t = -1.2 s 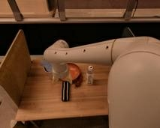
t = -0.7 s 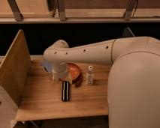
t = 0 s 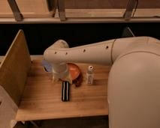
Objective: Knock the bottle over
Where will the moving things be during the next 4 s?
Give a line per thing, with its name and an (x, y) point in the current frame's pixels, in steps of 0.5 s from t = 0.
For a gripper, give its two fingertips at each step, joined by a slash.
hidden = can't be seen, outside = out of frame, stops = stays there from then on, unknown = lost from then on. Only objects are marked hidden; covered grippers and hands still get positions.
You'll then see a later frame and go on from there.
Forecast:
robot's right gripper: (56, 84)/(71, 83) (56, 84)/(71, 83) (56, 84)/(71, 83) (63, 83)/(68, 83) (74, 82)/(75, 82) (76, 84)/(77, 84) (85, 86)/(86, 86) (89, 85)/(90, 85) (89, 75)/(90, 75)

